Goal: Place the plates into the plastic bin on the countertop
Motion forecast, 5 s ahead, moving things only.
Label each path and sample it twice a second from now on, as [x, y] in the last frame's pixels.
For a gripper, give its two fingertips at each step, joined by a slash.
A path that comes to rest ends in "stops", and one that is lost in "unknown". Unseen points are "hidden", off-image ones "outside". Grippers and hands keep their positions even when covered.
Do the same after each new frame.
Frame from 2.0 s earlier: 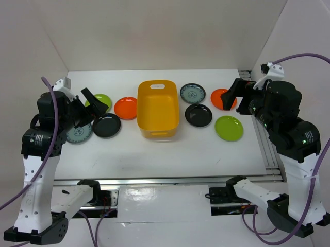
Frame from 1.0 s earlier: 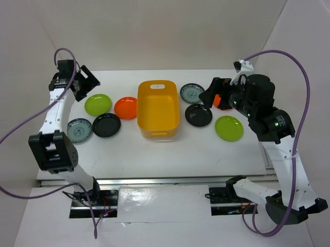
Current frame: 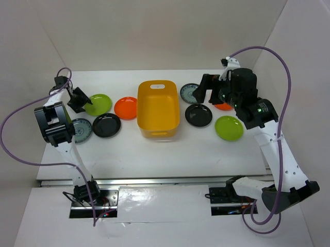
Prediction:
green plate: [98, 104] [100, 101] [101, 92] [119, 84] [157, 93] [157, 106] [155, 112] stops
robot's left gripper: [85, 110]/[91, 104] [87, 107]/[88, 107] [87, 99]/[87, 98] [102, 75]/[102, 75] [142, 89]/[143, 89] [146, 101]/[146, 101] [143, 95]/[153, 94] [158, 89]/[173, 90] [147, 109]/[162, 109] [144, 107]/[160, 107] [139, 106]/[156, 106]
robot's right gripper: [193, 92]/[212, 92] [194, 91]/[212, 90] [195, 90]/[214, 90] [199, 85]/[218, 85] [200, 86]/[220, 86] [201, 88]/[221, 88] [202, 101]/[221, 103] [227, 130]/[242, 141] [233, 131]/[244, 143] [234, 133]/[240, 139] [239, 134]/[239, 134]

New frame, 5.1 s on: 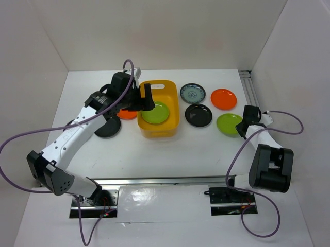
green plate: [230, 124] [228, 95] [176, 87] [159, 99] [156, 105] [155, 112] stops
orange plate: [127, 108] [127, 108] [127, 108] [127, 108] [127, 108] [127, 108] [127, 108] [128, 107] [126, 94] [120, 75] [152, 86]
robot's left gripper: [137, 106]/[154, 105] [128, 98]/[146, 94] [92, 91]/[105, 80] [93, 94]/[105, 85] [101, 99]/[113, 91] [105, 104]/[117, 96] [110, 106]/[119, 101] [114, 106]/[118, 104] [113, 100]/[113, 100] [103, 80]/[103, 80] [141, 89]/[141, 89]
robot's right gripper: [242, 132]/[242, 132] [244, 104]/[244, 104] [179, 79]/[179, 79] [170, 93]/[170, 93] [165, 95]/[167, 95] [154, 95]/[168, 92] [152, 84]/[169, 81] [159, 81]/[176, 79] [166, 81]/[183, 80] [170, 81]/[187, 80] [185, 77]/[202, 79]

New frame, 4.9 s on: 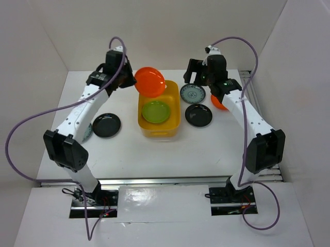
orange plate: [150, 82] [157, 100] [157, 111] [156, 111] [156, 111] [156, 111] [156, 111] [156, 111] [156, 111] hidden hidden
black plate: [199, 115] [199, 115] [199, 115] [199, 115] [198, 115] [199, 111] [208, 84] [165, 94] [158, 105] [156, 110] [156, 110]
robot's left gripper: [135, 81]/[135, 81] [145, 96]/[145, 96] [146, 94]/[158, 93] [141, 72]/[157, 69] [133, 84]/[148, 80] [117, 85]/[132, 79] [98, 95]/[113, 86] [72, 110]/[84, 97] [64, 130]/[76, 115] [69, 152]/[77, 135] [73, 154]/[79, 138]
robot's right gripper: [184, 76]/[201, 78] [189, 82]/[206, 84] [199, 86]/[215, 90] [204, 118]/[217, 125] [206, 117]/[213, 121] [211, 120]/[211, 120] [224, 91]/[224, 91] [175, 95]/[175, 95] [167, 99]/[170, 98] [146, 97]/[161, 93] [141, 90]/[156, 83]

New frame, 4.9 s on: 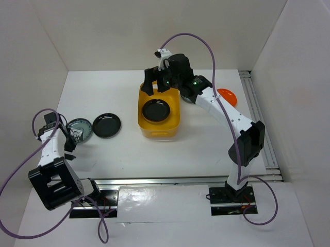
blue patterned plate: [78, 131] [78, 131] [78, 131] [78, 130] [82, 124] [88, 117] [101, 86] [142, 85] [151, 98] [156, 110] [156, 110]
black plate: [107, 125] [107, 125] [107, 125] [107, 125] [110, 124] [114, 124] stops
robot's left gripper: [74, 157]/[80, 140] [74, 152]/[79, 137] [73, 151]/[78, 136] [73, 144]/[77, 135] [74, 138]/[75, 136] [79, 124]/[80, 123] [76, 89]/[76, 89] [135, 88]/[135, 88] [145, 97]/[146, 97] [142, 99]/[149, 98] [133, 84]/[148, 79]
robot's right gripper: [141, 89]/[156, 83] [142, 92]/[156, 86] [143, 94]/[158, 87] [144, 94]/[158, 87] [146, 91]/[161, 84] [149, 90]/[164, 84] [156, 84]/[173, 79] [195, 66]/[213, 68] [208, 82]/[224, 88] [214, 88]/[228, 97] [228, 95]/[240, 106]

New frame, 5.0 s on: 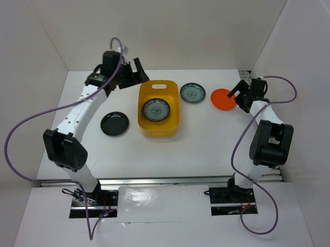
orange plate: [224, 99] [224, 99] [221, 98] [219, 96] [205, 63] [172, 85] [155, 102] [156, 109] stops
black plate: [114, 123] [114, 123] [114, 123] [114, 123] [114, 123] [114, 123] [114, 123] [114, 123] [119, 122] [115, 108] [129, 90]
robot's left gripper: [133, 83]/[148, 79] [109, 96]/[122, 87] [107, 96]/[120, 88] [101, 98]/[114, 88] [95, 117]/[107, 106] [94, 123]/[105, 111] [100, 131]/[111, 120] [101, 134]/[112, 124] [106, 133]/[109, 130] [104, 127]/[105, 127] [116, 79]/[117, 79]
robot's right gripper: [228, 95]/[240, 106] [228, 103]/[238, 113] [228, 102]/[231, 105] [229, 102]/[229, 102] [220, 66]/[220, 66] [170, 86]/[170, 86] [166, 97]/[166, 97] [151, 100]/[166, 96] [154, 71]/[172, 66] [180, 65]/[200, 63] [209, 79]/[225, 86]

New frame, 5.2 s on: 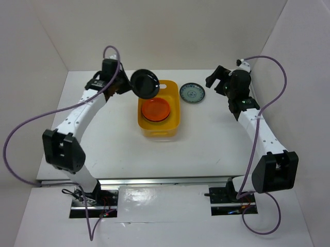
black plate: [145, 84] [154, 103] [158, 109] [156, 108] [156, 108] [156, 108] [156, 108] [156, 108] [156, 108] hidden hidden
blue patterned plate: [192, 93] [192, 93] [192, 93] [192, 93] [192, 93] [197, 86] [193, 78] [162, 82] [157, 100] [156, 108] [156, 108]
robot's left gripper: [131, 87]/[132, 87] [140, 102]/[142, 102] [146, 95]/[161, 91] [120, 89]/[135, 84] [108, 98]/[123, 91] [104, 101]/[118, 94] [100, 106]/[113, 97] [97, 109]/[109, 98] [96, 102]/[108, 91] [82, 93]/[96, 81] [67, 86]/[84, 73]
robot's right gripper: [207, 79]/[222, 85] [209, 88]/[223, 95] [207, 99]/[220, 107] [202, 89]/[213, 96] [202, 95]/[205, 97] [205, 96]/[205, 96] [214, 69]/[214, 69] [171, 84]/[171, 84] [169, 96]/[169, 96] [155, 88]/[170, 88] [217, 64]/[240, 67]

